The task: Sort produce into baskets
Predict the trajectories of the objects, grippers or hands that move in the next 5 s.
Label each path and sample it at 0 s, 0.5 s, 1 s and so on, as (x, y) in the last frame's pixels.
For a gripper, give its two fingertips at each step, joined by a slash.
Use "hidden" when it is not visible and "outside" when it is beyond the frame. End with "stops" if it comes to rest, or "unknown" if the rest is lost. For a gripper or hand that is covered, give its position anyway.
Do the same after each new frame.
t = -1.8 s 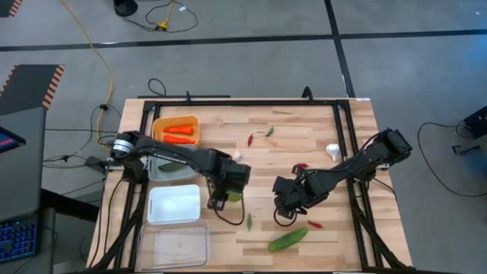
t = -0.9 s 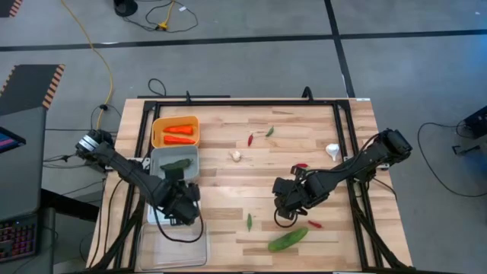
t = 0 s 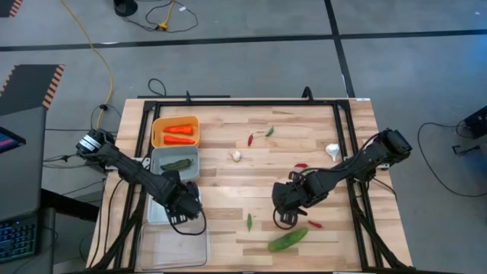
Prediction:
long green cucumber: (288, 240) (288, 240) (288, 240) (290, 242) (291, 243) (290, 243) (282, 241) (264, 230) (240, 215) (213, 205) (189, 199)
robot's left gripper: (177, 192)/(180, 206) (178, 191)/(181, 206) (178, 191)/(180, 206) (178, 190)/(181, 205) (178, 190)/(181, 205) (179, 190)/(182, 204) (182, 188)/(185, 202) (185, 182)/(187, 196) (180, 174)/(183, 188) (180, 166)/(185, 180) (180, 161)/(185, 175)
robot's right gripper: (283, 207)/(286, 197) (286, 228)/(286, 218) (292, 240)/(290, 230) (294, 244)/(293, 234) (295, 247)/(293, 237) (294, 245)/(293, 239) (286, 243)/(285, 237) (268, 230)/(267, 224) (248, 220)/(247, 214) (217, 200)/(215, 194) (195, 203)/(194, 196)

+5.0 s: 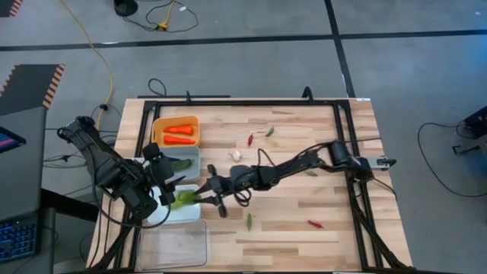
long green cucumber: (189, 199) (181, 207) (178, 212) (177, 215) stops
robot's left gripper: (180, 161)/(185, 175) (180, 161)/(185, 175) (180, 161)/(185, 175) (186, 156)/(191, 170) (212, 155)/(214, 169) (235, 146)/(237, 159) (237, 145)/(239, 156) (238, 149)/(241, 159) (236, 151)/(238, 160) (236, 158)/(238, 163) (225, 187)/(225, 194)
robot's right gripper: (195, 203)/(194, 196) (187, 209)/(185, 199) (192, 209)/(190, 196) (223, 194)/(220, 180) (264, 169)/(265, 155) (286, 158)/(289, 146) (283, 161)/(287, 149) stops

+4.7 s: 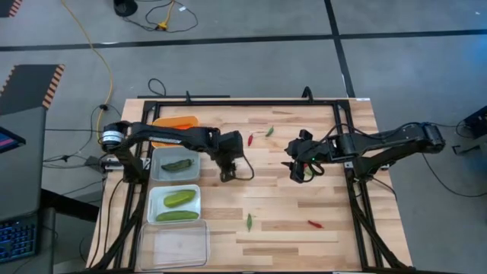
robot's left gripper: (235, 164)/(235, 170) (214, 209)/(214, 216) (194, 234)/(195, 242) (191, 231)/(194, 244) (199, 222)/(200, 237) (209, 207)/(209, 222) (210, 204)/(211, 219) (211, 203)/(212, 218) (211, 202)/(212, 217) stops
robot's right gripper: (282, 163)/(286, 151) (282, 163)/(286, 151) (282, 163)/(286, 151) (282, 163)/(286, 151) (294, 148)/(299, 137) (324, 133)/(333, 124) (328, 144)/(335, 134) (329, 150)/(334, 140) (332, 151)/(336, 141) (334, 154)/(338, 144) (335, 152)/(337, 147)

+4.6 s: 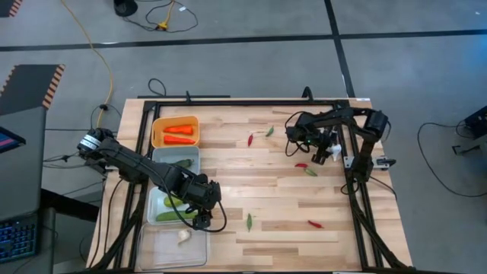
large white garlic bulb: (335, 150) (328, 149) (321, 148) (280, 153) (257, 156) (251, 154) (250, 154) (250, 154) (251, 155) (251, 174) (283, 189)
robot's left gripper: (211, 202)/(212, 217) (217, 200)/(217, 216) (226, 188)/(226, 203) (238, 166)/(240, 182) (244, 158)/(247, 175) (245, 156)/(252, 171) (247, 154)/(253, 164) (249, 158)/(252, 161) (249, 158)/(251, 162) (238, 173)/(239, 177) (235, 178)/(236, 180)
robot's right gripper: (334, 154)/(338, 145) (334, 152)/(336, 146) (319, 154)/(322, 149) (277, 155)/(279, 149) (259, 161)/(260, 154) (255, 159)/(255, 151) (254, 160)/(255, 152) (254, 160)/(255, 152) (255, 163)/(255, 151) (258, 168)/(258, 154) (265, 171)/(265, 157)

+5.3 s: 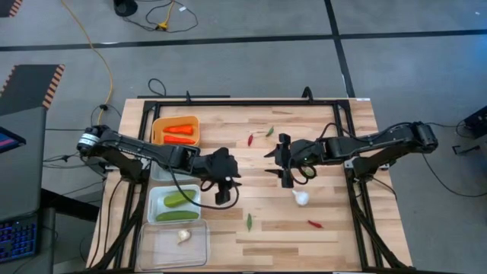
large white garlic bulb: (301, 198) (306, 188) (300, 182) (298, 177) hidden hidden (281, 180) (262, 179) (259, 179) stops
robot's left gripper: (241, 177)/(242, 184) (246, 176)/(247, 191) (247, 176)/(247, 191) (247, 175)/(247, 190) (247, 175)/(247, 190) (247, 175)/(247, 190) (248, 175)/(247, 190) (255, 174)/(255, 190) (256, 167)/(258, 183) (258, 170)/(259, 185) (258, 173)/(258, 182)
robot's right gripper: (265, 171)/(265, 157) (282, 181)/(283, 168) (302, 184)/(303, 172) (299, 181)/(302, 170) (299, 181)/(302, 170) (296, 180)/(298, 174) (282, 183)/(284, 177) (265, 181)/(265, 175) stops

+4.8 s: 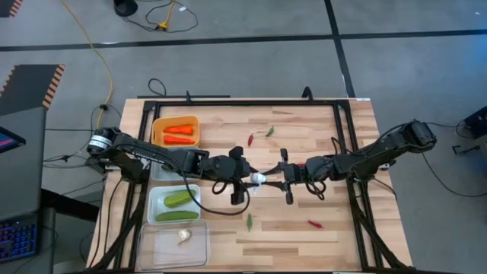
large white garlic bulb: (258, 180) (255, 181) (252, 182) (224, 212) hidden hidden (193, 241) stops
robot's left gripper: (258, 172)/(258, 183) (258, 173)/(258, 182) (255, 175)/(255, 184) (222, 205)/(221, 214) (192, 234)/(192, 243) (190, 232)/(192, 245) (218, 214)/(217, 229) (248, 204)/(245, 218) (253, 210)/(248, 221) (253, 215)/(248, 224) (249, 215)/(246, 221)
robot's right gripper: (262, 183)/(261, 175) (262, 184)/(261, 174) (262, 185)/(261, 171) (263, 185)/(262, 171) (264, 186)/(263, 172) (264, 186)/(263, 172) (264, 186)/(263, 172) (264, 186)/(263, 172) (268, 180)/(268, 166) stops

